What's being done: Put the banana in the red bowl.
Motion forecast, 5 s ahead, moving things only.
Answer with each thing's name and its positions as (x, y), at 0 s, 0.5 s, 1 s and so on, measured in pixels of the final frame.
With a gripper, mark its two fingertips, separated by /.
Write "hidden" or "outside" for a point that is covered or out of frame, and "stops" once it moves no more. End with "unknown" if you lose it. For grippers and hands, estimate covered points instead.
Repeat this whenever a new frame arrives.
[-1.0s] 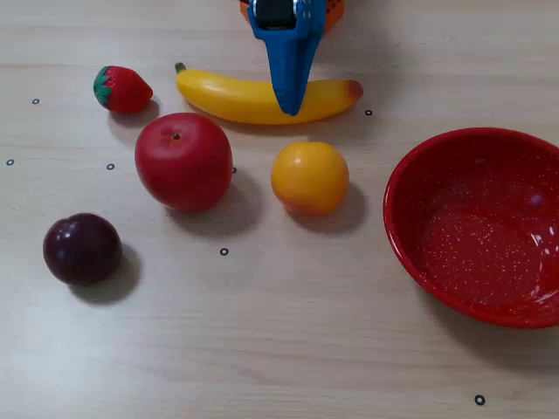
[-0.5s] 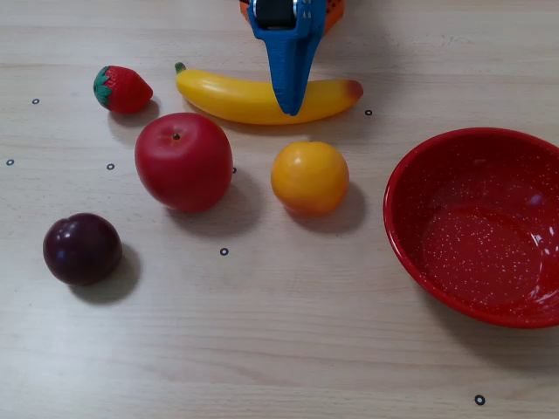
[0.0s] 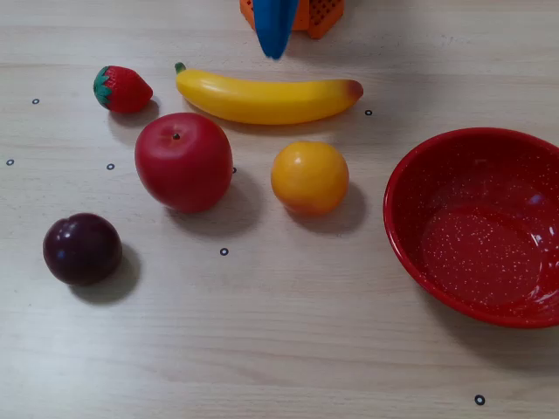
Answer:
yellow banana: (266, 100) (266, 100) (266, 100) (266, 100) (263, 83) (263, 60) (266, 13) (365, 23) (485, 152) (505, 212) (505, 212)
blue gripper: (276, 58)/(270, 55) (247, 41)/(253, 39) (244, 75)/(254, 41) (251, 113)/(258, 59) (256, 116)/(260, 69) (255, 98)/(260, 54) (252, 48)/(258, 11) (378, 64)/(362, 17) (522, 188)/(485, 140) (539, 216)/(495, 181) (453, 142)/(424, 119)

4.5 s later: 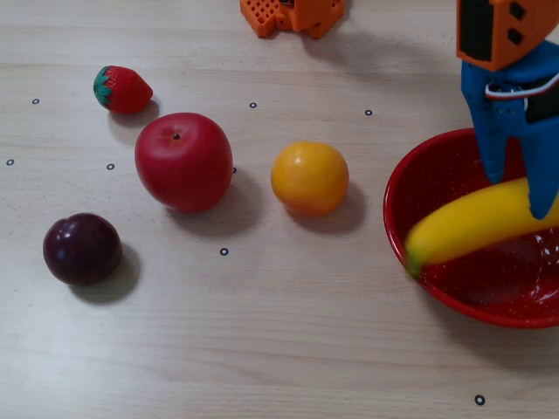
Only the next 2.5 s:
yellow banana: (505, 212) (505, 212) (504, 211) (503, 217) (502, 230) (501, 238)
blue gripper: (539, 216)/(495, 181) (453, 142)/(424, 119) (366, 67)/(352, 57) (309, 39)/(304, 37) (297, 81)/(290, 78) (289, 106)/(282, 103)

